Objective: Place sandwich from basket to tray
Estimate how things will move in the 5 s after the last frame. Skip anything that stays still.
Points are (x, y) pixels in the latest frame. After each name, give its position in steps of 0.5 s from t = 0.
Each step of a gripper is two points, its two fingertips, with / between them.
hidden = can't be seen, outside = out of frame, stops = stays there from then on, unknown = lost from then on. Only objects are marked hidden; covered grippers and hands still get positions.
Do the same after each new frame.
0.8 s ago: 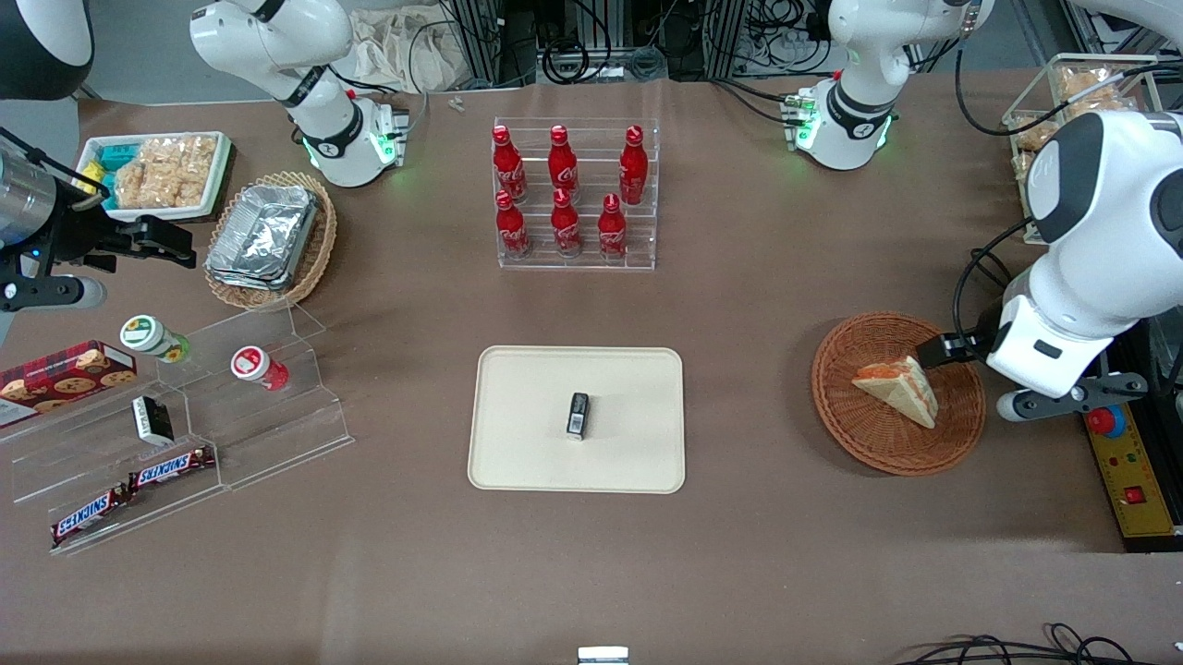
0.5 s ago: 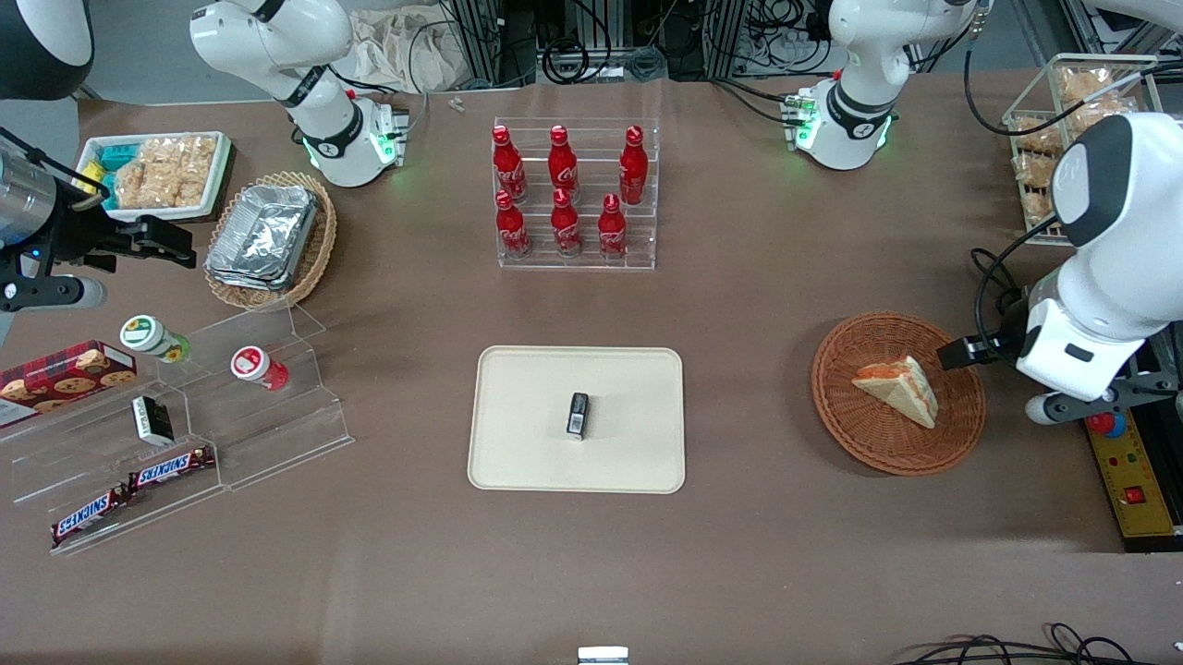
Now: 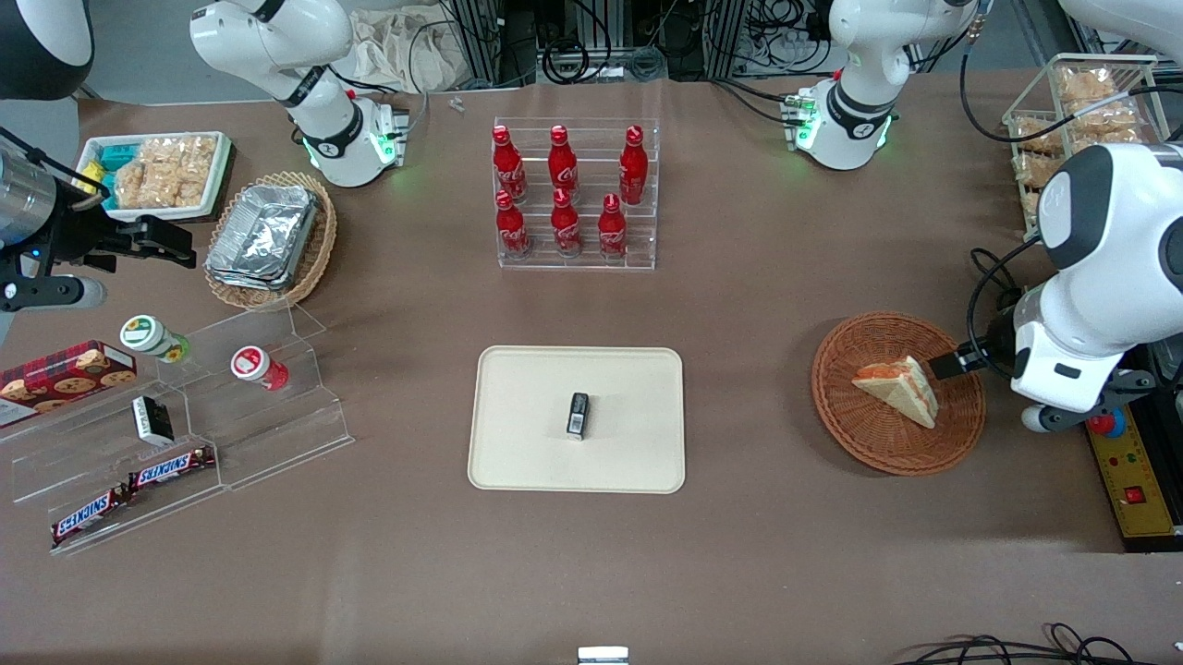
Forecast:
triangular sandwich: (900, 388) (900, 388) (900, 388) (900, 388) (900, 388) (900, 388) (909, 392) (957, 384) (937, 371) (795, 388) (694, 416)
gripper: (943, 379)/(1002, 353) (911, 401)/(955, 368) (891, 392)/(926, 359) (905, 389)/(937, 353) (897, 396)/(926, 361) (894, 398)/(920, 365) (898, 393)/(910, 380) (951, 389)/(961, 382) (958, 357)/(973, 353) (774, 347)/(788, 348) (677, 395)/(689, 395)

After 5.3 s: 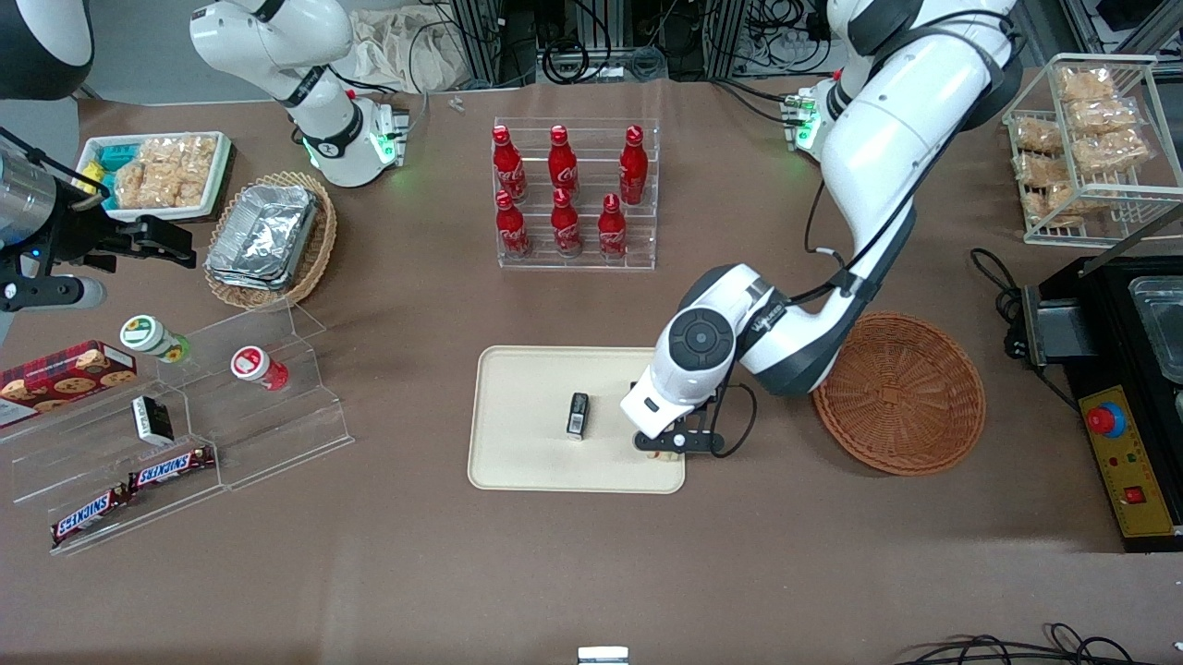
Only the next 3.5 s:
gripper: (661, 411)/(673, 411) (659, 415)/(670, 415) (647, 421)/(681, 422) (657, 419)/(714, 416) (740, 390)/(803, 377) (822, 331)/(886, 314) (914, 319)/(983, 310) unknown

